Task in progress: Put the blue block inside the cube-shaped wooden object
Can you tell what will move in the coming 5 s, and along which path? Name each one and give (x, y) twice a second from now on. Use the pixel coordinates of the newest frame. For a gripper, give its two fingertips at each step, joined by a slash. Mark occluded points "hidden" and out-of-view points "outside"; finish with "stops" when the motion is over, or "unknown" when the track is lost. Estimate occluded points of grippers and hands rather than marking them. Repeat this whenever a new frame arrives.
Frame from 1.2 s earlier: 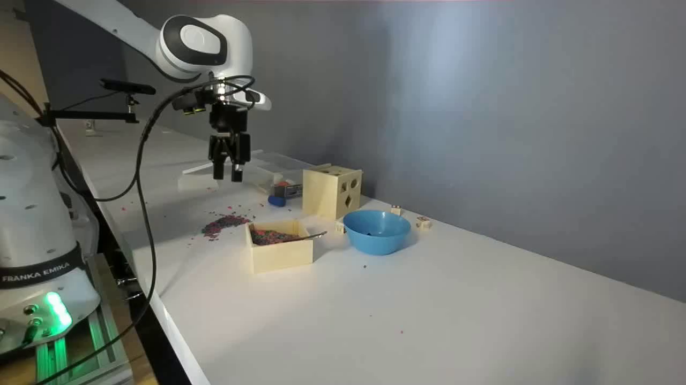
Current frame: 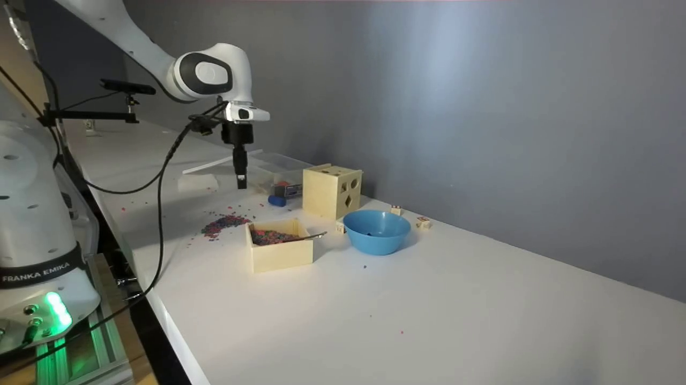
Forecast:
blue block: (277, 201) (277, 201) (277, 201) (277, 201) (277, 201) (277, 201) (277, 201) (279, 200) (286, 178) (296, 142) (307, 139)
gripper: (244, 187)/(244, 183) (253, 190)/(259, 183) (253, 197)/(267, 188) (256, 205)/(275, 193) (258, 209)/(277, 197) (263, 208)/(282, 196) (268, 209)/(285, 198) (275, 206)/(283, 201) (286, 182)/(292, 178) (301, 144)/(303, 138) (313, 123)/(314, 118)

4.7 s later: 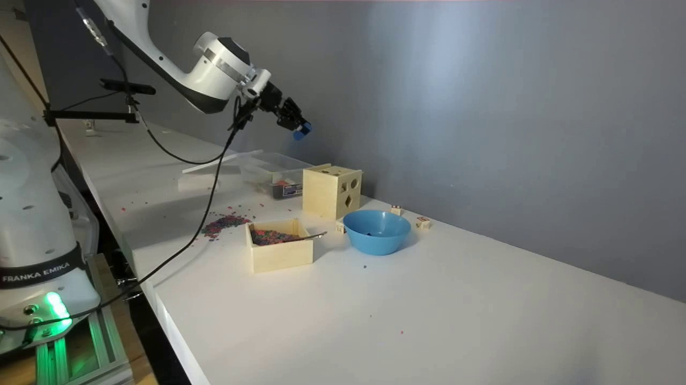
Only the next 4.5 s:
blue block: (302, 132) (311, 145) (316, 153) (316, 156) (320, 161) (322, 163) (324, 164) (326, 164) stops
gripper: (307, 132)/(308, 127) (318, 127)/(318, 124) (321, 150)/(322, 147) (321, 153)/(322, 150) (327, 158)/(327, 154) (327, 159)/(327, 155) (329, 159)/(329, 156) stops

